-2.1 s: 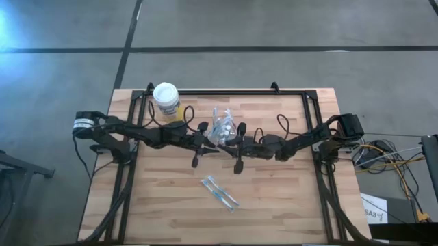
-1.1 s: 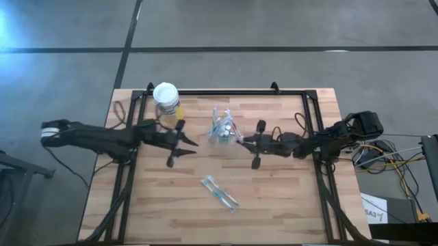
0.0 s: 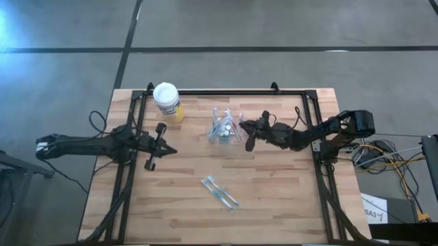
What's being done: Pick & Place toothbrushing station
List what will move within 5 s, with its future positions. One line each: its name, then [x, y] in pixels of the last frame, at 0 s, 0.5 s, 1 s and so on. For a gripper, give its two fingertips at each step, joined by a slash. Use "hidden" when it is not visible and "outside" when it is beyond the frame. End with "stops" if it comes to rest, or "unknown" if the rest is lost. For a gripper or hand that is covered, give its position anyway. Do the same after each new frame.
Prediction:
robot's left gripper: [177, 151]/[177, 151] [177, 151]/[177, 151] [177, 151]/[177, 152] [177, 151]/[177, 152] [176, 150]/[176, 151] [174, 147]/[174, 147] [168, 141]/[168, 141] stops
robot's right gripper: [239, 123]/[239, 123] [235, 124]/[235, 124] [235, 129]/[236, 127] [234, 127]/[239, 121] [247, 139]/[248, 135] [259, 145]/[259, 145] [267, 140]/[267, 140] [277, 136]/[277, 136] [277, 139]/[277, 138] [272, 136]/[272, 136] [249, 151]/[249, 151]

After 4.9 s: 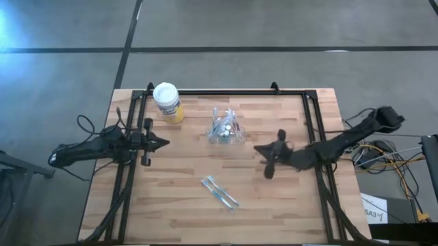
pale blue and white toothbrush: [223, 191] [223, 191] [223, 191] [223, 191] [223, 191] [225, 188] [212, 176] [221, 161] [224, 164] [222, 162] [220, 157]
robot's left gripper: [169, 142]/[169, 142] [169, 142]/[169, 142] [169, 142]/[169, 143] [169, 144]/[169, 145] [170, 144]/[170, 145] [170, 144]/[170, 145] [171, 147]/[170, 148] [170, 147]/[170, 148] [170, 147]/[170, 147] [178, 145]/[178, 146] [193, 143]/[191, 153]
robot's right gripper: [254, 147]/[254, 146] [235, 171]/[235, 171] [221, 189]/[223, 185] [219, 197]/[223, 189] [227, 195]/[230, 189] [230, 187]/[231, 186] [215, 178]/[215, 177] [219, 161]/[219, 160] [223, 165]/[222, 164] [221, 161]/[220, 160] [220, 156]/[220, 155]

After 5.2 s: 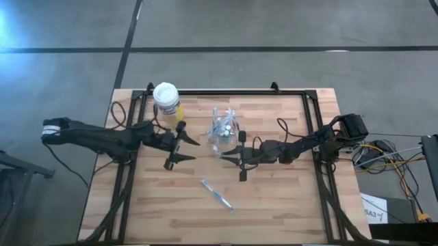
pale blue and white toothbrush: [220, 154] [219, 152] [218, 151] [218, 151] [207, 147] [188, 140] [185, 139] [184, 137] [191, 127] [205, 124] [209, 125]
robot's left gripper: [199, 144]/[195, 157] [218, 142]/[214, 156] [226, 145]/[223, 157] [224, 154]/[223, 156] [214, 151]/[214, 152] [191, 139]/[191, 141] [186, 140]/[186, 141] [186, 137]/[186, 138] [194, 124]/[194, 125] [208, 119]/[209, 120] [212, 120]/[213, 121]
robot's right gripper: [220, 156]/[220, 155] [220, 154]/[220, 153] [220, 154]/[220, 153] [220, 153]/[220, 152] [219, 155]/[221, 146] [220, 160]/[220, 151] [233, 158]/[233, 158] [262, 147]/[262, 147] [271, 145]/[271, 145] stops

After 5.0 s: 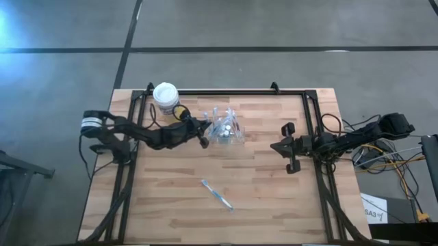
robot's left gripper: [212, 121]/[213, 122] [213, 124]/[214, 125] [212, 122]/[215, 128] [206, 118]/[212, 128] [197, 129]/[198, 136] [172, 130]/[172, 130] [171, 135]/[171, 135] [171, 141]/[171, 141] [172, 145]/[172, 145] stops
robot's right gripper: [271, 146]/[271, 145] [271, 146]/[271, 145] [270, 146]/[270, 146] [270, 146]/[270, 146] [270, 146]/[270, 146] [270, 146]/[270, 146] [270, 145]/[270, 145] [270, 145]/[270, 145] [269, 145]/[269, 145] [270, 139]/[270, 139] [280, 136]/[280, 136]

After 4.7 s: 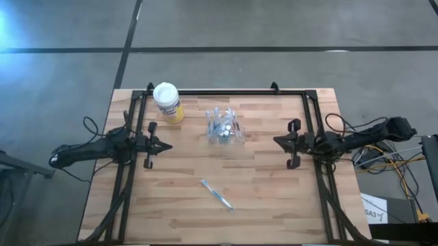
robot's right gripper: [273, 138]/[273, 138] [284, 132]/[284, 132] [280, 134]/[280, 134] [275, 138]/[275, 137] [271, 138]/[271, 138] [254, 142]/[254, 142] [227, 174]/[227, 174] [216, 194]/[217, 189] [215, 198]/[219, 190] [219, 196]/[222, 188] [213, 190]/[217, 184]

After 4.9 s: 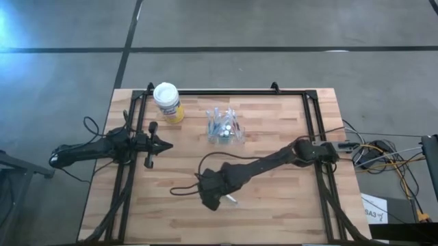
bright blue and white toothbrush: [221, 192] [220, 191] [215, 189] [210, 186] [204, 183] [209, 174] [216, 165] [218, 161] [217, 158] stops
robot's left gripper: [173, 146]/[173, 148] [173, 146]/[173, 148] [173, 147]/[173, 148] [173, 147]/[173, 148] [173, 148]/[173, 149] [169, 149]/[169, 150] [174, 142]/[174, 143] [189, 140]/[188, 147] [208, 144]/[205, 155] [218, 150]/[215, 160] [221, 156]/[219, 161]
robot's right gripper: [212, 191]/[216, 184] [220, 191]/[224, 185] [221, 197]/[224, 191] [217, 192]/[217, 191] [201, 187]/[201, 186] [216, 169]/[216, 168] [219, 165]/[219, 164] [217, 162]/[217, 161] [216, 159]/[216, 158] stops

